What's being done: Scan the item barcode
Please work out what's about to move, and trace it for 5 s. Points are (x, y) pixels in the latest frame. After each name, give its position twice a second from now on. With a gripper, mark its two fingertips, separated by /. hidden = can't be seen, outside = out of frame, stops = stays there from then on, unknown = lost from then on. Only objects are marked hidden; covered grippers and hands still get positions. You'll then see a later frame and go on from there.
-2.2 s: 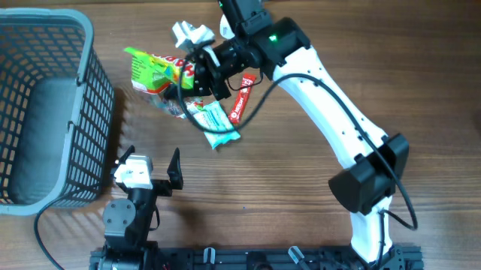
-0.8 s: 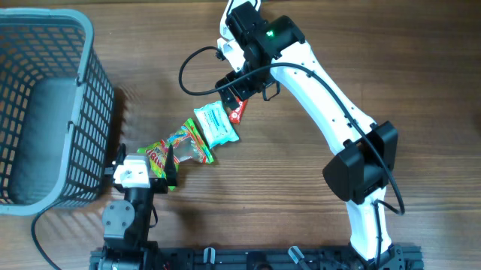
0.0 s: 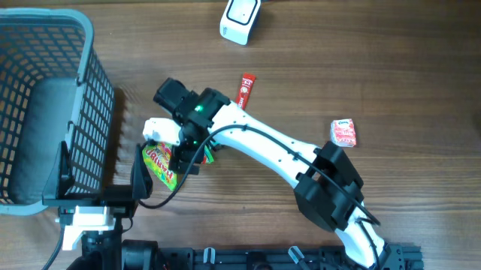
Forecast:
green candy bag: (176, 152) (174, 150) (178, 140) (269, 98) (258, 110) (250, 118) (250, 120) (259, 135) (264, 130) (265, 119) (259, 98)
red stick sachet: (242, 98) (242, 98) (242, 98) (241, 99) (229, 99) (221, 100) stops
robot's left gripper: (68, 141)/(135, 143) (74, 138)/(139, 141) (79, 137)/(142, 141) (104, 143)/(156, 147) (122, 150)/(166, 153) (122, 150)/(166, 153) (123, 152)/(167, 155) (123, 153)/(167, 156) (123, 153)/(167, 156) (126, 158)/(169, 161) (127, 154)/(169, 156)
robot's right gripper: (177, 172)/(182, 138) (174, 161)/(178, 129) (186, 141)/(186, 140) (270, 102)/(271, 102) (258, 112)/(276, 109) (258, 140)/(258, 140) (247, 127)/(247, 127) (235, 139)/(262, 132) (239, 144)/(266, 123) (275, 135)/(276, 134) (253, 101)/(253, 101)

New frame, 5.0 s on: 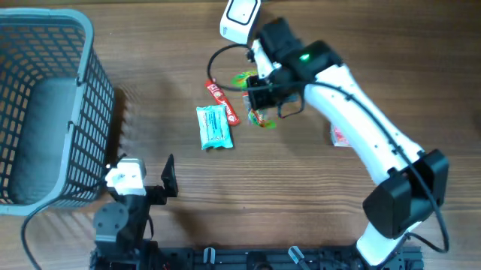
green candy bag: (259, 98) (246, 62) (233, 26) (239, 1) hidden (445, 21) hidden (476, 92) stops
small pink packet: (343, 133) hidden hidden (343, 133) (343, 133) (343, 133) (343, 133) (343, 133) (343, 133) (343, 133) (331, 128)
robot's left gripper: (127, 154)/(169, 156) (136, 160)/(174, 159) (135, 155)/(173, 154) stops
robot's right gripper: (253, 101)/(253, 101) (221, 99)/(221, 99) (209, 78)/(209, 77) outside outside (451, 12)/(451, 12) (479, 74)/outside (359, 9)/(403, 0) (308, 87)/(340, 108) (346, 138)/(346, 138) (345, 141)/(345, 141)

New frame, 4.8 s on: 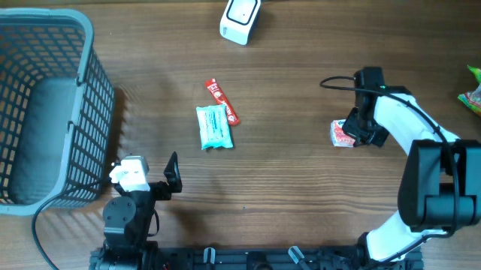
small pink packet: (343, 133) (324, 126) (326, 129) (327, 130) (327, 130) (314, 110) (286, 67) (257, 24) (236, 4) (230, 6) hidden
robot's right gripper: (363, 138)/(363, 138) (299, 140)/(310, 146) (317, 116)/(342, 123) (316, 113)/(344, 122) (332, 127)/(346, 136) (328, 123)/(329, 124) (323, 126)/(323, 128) (262, 20)/(264, 19) outside outside (442, 102)/(443, 103)

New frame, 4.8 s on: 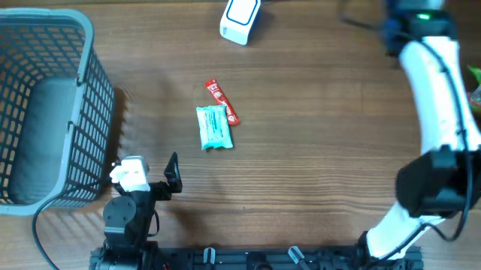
teal wipes packet: (214, 127) (214, 127) (214, 127) (201, 133) (260, 131) (296, 154) (285, 132) (262, 41) (253, 9) (245, 6) (295, 29)
robot's right gripper: (428, 40)/(431, 41) (398, 82)/(431, 100) (214, 128)/(241, 123) (201, 129)/(214, 131) (263, 122)/(264, 122) (300, 153)/(300, 153) (294, 153)/(294, 154) (280, 33)/(281, 33) (255, 7)/(255, 7) (248, 3)/(249, 4) (414, 46)/(415, 46)

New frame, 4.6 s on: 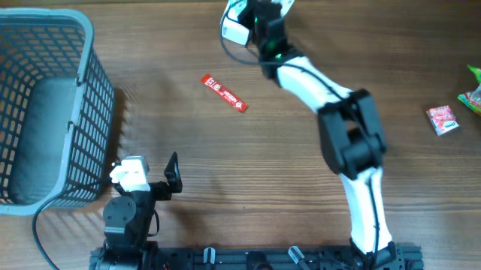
red stick sachet: (224, 92) (224, 92) (224, 92) (224, 92) (235, 113) (231, 122) (192, 74) (177, 70) hidden hidden (243, 17)
teal wipes packet: (243, 7) (308, 34) (372, 62) (437, 90) stops
robot's right gripper: outside (428, 79)/(429, 80) (255, 61)/(281, 48) (214, 94)/(230, 81) (236, 114)/(236, 114) (229, 124)/(230, 124) (195, 70)/(195, 70) (157, 64)/(157, 64) outside outside (234, 20)/(234, 20)

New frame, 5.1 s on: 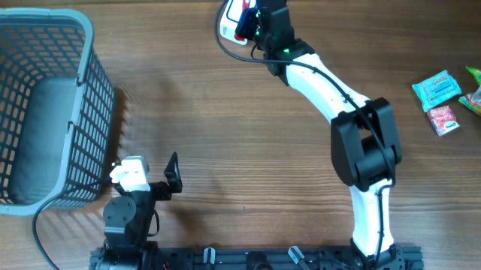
red stick sachet: (243, 17) (309, 50) (376, 82) (416, 101) stops
robot's left gripper: (135, 155)/(174, 154) (135, 155)/(174, 154) (135, 155)/(174, 154) (135, 155)/(174, 154) (135, 155)/(174, 154) (135, 155)/(174, 154) (135, 155)/(174, 154) (135, 155)/(174, 154) (133, 152)/(172, 151) (115, 148)/(155, 141) (118, 146)/(157, 140)
robot's right gripper: (243, 11)/(243, 11) (232, 37)/(233, 37) (399, 94)/(399, 94) (428, 36)/(468, 55) (430, 149)/outside (372, 144)/(427, 132) (342, 140)/(380, 135) stops

